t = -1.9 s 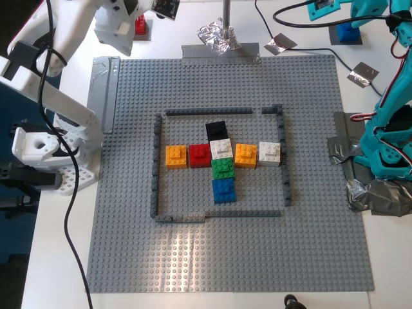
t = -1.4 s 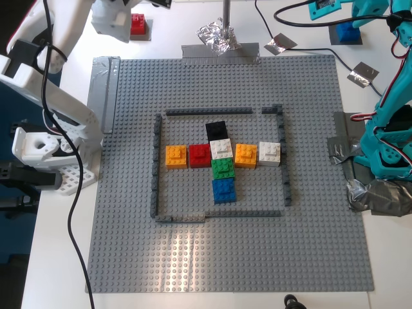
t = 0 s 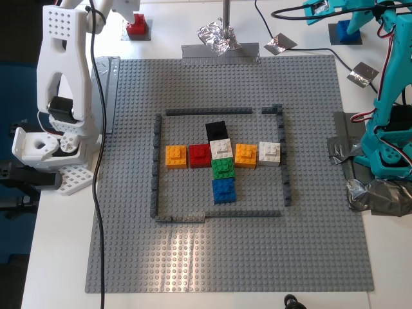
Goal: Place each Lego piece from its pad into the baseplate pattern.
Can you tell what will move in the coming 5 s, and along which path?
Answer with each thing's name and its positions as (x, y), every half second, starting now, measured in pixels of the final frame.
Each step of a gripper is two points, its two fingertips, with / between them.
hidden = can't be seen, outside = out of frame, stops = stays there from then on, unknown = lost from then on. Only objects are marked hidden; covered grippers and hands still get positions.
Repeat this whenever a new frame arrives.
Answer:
red Lego brick: (136, 24) (137, 24) (137, 23) (136, 23) (134, 22) (132, 21) (141, 67) hidden (199, 97) (212, 103) (214, 109)
left gripper: (133, 23)/(135, 5) (134, 24)/(136, 11) (136, 23)/(136, 13) (134, 24)/(135, 13) (130, 24)/(132, 12) (126, 25)/(130, 11) (134, 68)/(140, 56) (160, 88)/(167, 76) (188, 98)/(194, 87) (208, 105)/(212, 93) (210, 110)/(215, 99)
right gripper: (348, 33)/(345, 14) (348, 33)/(346, 17) (347, 33)/(344, 18) (347, 33)/(344, 18) (348, 34)/(344, 18) (349, 34)/(345, 17) (349, 34)/(345, 17) (350, 31)/(341, 16) (344, 28)/(335, 12) (345, 27)/(336, 10) (353, 25)/(341, 11)

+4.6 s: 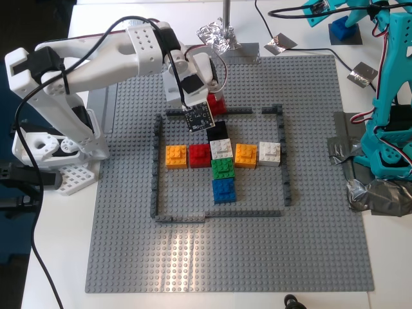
red Lego brick: (215, 105) (214, 110) (215, 118) stops
blue Lego brick: (343, 28) (342, 28) (342, 28) (342, 28) (344, 29) (341, 32) (326, 29) hidden hidden (278, 93) (272, 124)
black Lego brick: (216, 131) (216, 131) (219, 137) stops
white Lego brick: (221, 149) (221, 149) (222, 156) stops
green Lego brick: (223, 169) (223, 169) (224, 175) stops
blue Lego brick: (224, 191) (224, 191) (225, 197) stops
left gripper: (211, 106)/(216, 95) (210, 111)/(215, 100) (211, 121)/(216, 110) (213, 122)/(220, 114) (214, 122)/(224, 114) (214, 122)/(227, 113) (207, 110)/(220, 101) (160, 75)/(170, 67) (115, 59)/(118, 47) (111, 38)/(112, 22) (103, 39)/(104, 21)
right gripper: (346, 26)/(337, 10) (355, 25)/(342, 11) (353, 29)/(339, 15) (349, 29)/(338, 18) (349, 29)/(339, 19) (345, 31)/(338, 22) (332, 28)/(323, 19) (314, 36)/(305, 27) (298, 55)/(288, 48) (286, 84)/(274, 80) (278, 120)/(265, 117)

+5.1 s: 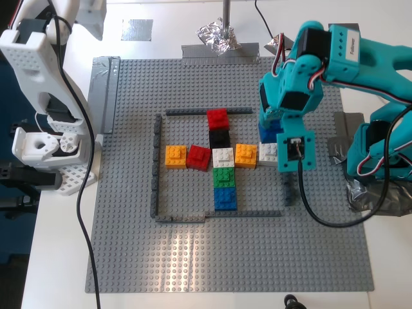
blue Lego brick: (270, 131) (266, 146) (262, 161) (258, 173) (251, 175) (245, 176) stops
left gripper: (101, 40)/(101, 23) (99, 42)/(99, 24) (97, 45)/(97, 26) (96, 46)/(96, 28) (98, 47)/(99, 28) (100, 47)/(101, 28) (105, 48)/(106, 29) (107, 48)/(108, 28) (107, 47)/(108, 28) (107, 46)/(108, 27) (106, 42)/(107, 23)
right gripper: (277, 127)/(264, 125) (273, 142)/(260, 140) (269, 156)/(256, 156) (264, 168)/(251, 168) (258, 170)/(245, 170) (252, 172)/(239, 172) (251, 170)/(229, 169) (254, 148)/(225, 146) (265, 101)/(240, 90) (289, 68)/(270, 53) (313, 38)/(301, 21)

